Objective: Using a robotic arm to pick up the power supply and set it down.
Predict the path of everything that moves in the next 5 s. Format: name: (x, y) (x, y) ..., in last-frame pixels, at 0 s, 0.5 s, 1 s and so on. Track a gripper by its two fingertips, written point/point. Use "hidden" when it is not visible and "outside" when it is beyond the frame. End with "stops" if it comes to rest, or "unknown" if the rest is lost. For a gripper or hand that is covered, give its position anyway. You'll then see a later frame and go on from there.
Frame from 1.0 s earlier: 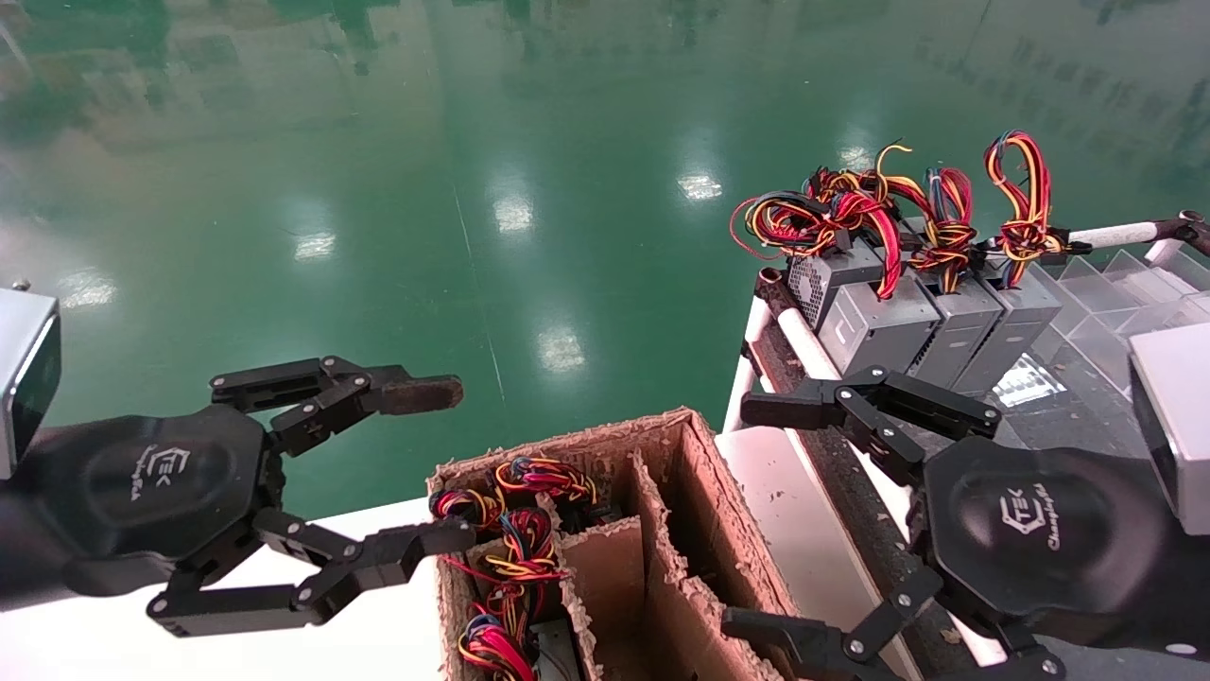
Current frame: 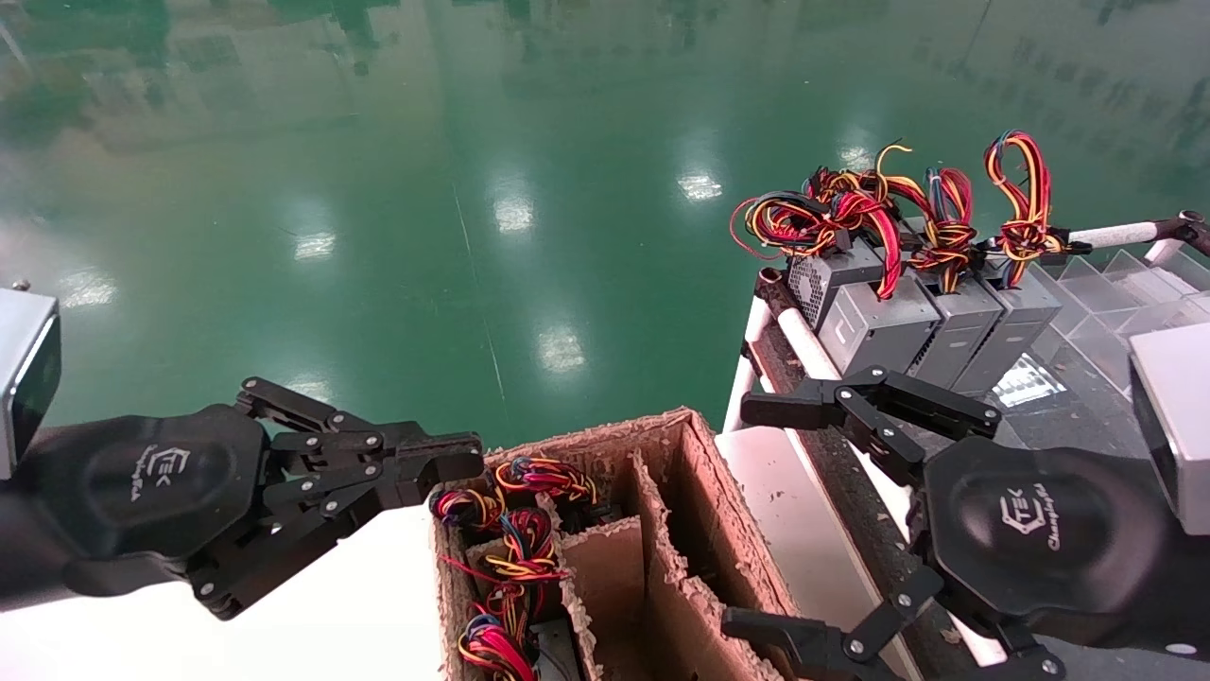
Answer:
gray power supply with colored cables: (533, 664) (533, 664) (533, 664) (533, 664) (533, 664) (533, 664) (561, 625) (696, 499) (921, 395) (998, 384) (967, 403)
robot's left gripper: (484, 462)/(483, 439) (484, 463)/(483, 437) (479, 494)/(476, 411) (460, 537)/(457, 382) (447, 557)/(446, 371) stops
robot's right gripper: (732, 616)/(743, 448) (689, 617)/(711, 494) outside/(566, 587) outside/(510, 638) outside/(492, 665) outside/(481, 673) (503, 586)/(507, 574) (688, 371)/(692, 359) (977, 234)/(982, 225) (1124, 274)/(1131, 267) (1023, 293)/(1029, 287)

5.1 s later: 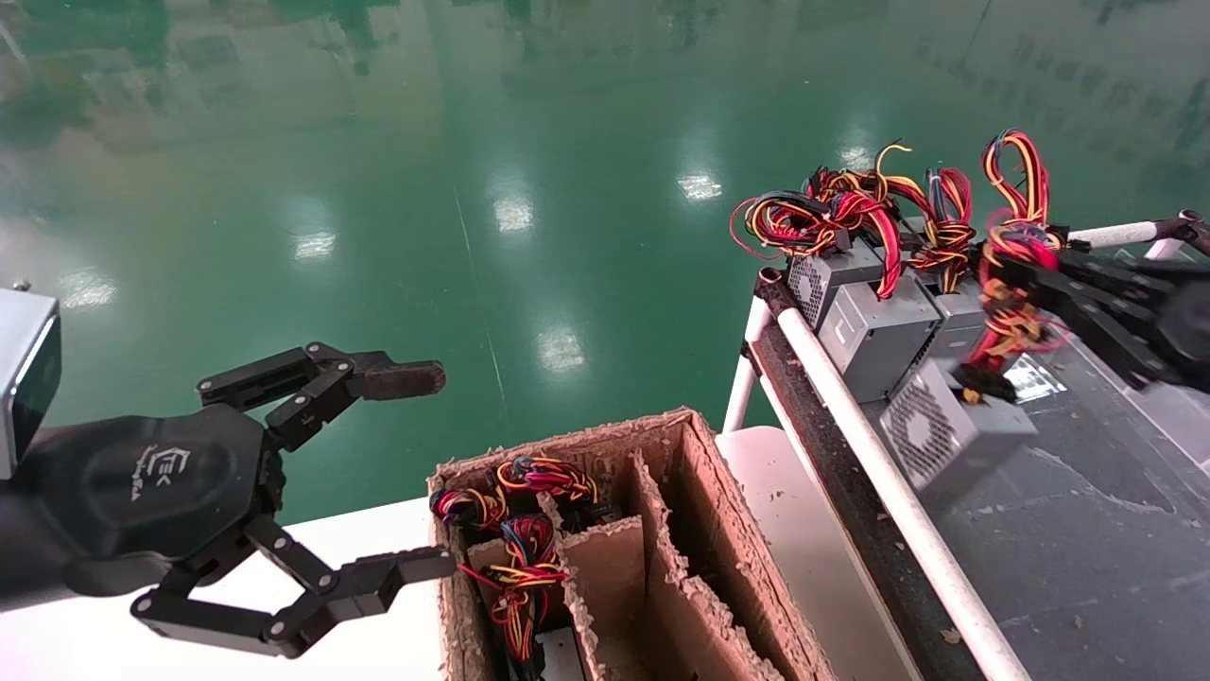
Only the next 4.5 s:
gray power supply with colored cables: (960, 407) (921, 378) (921, 376) (911, 382) (902, 388) stops
robot's right gripper: (999, 282)/(1005, 276) (923, 248)/(928, 242) (920, 258)/(927, 250) (916, 278)/(935, 258) (927, 256)/(967, 213) (915, 259)/(963, 194) (872, 305)/(914, 224) (815, 391)/(846, 288) (751, 546)/(766, 399) (721, 661)/(728, 474)

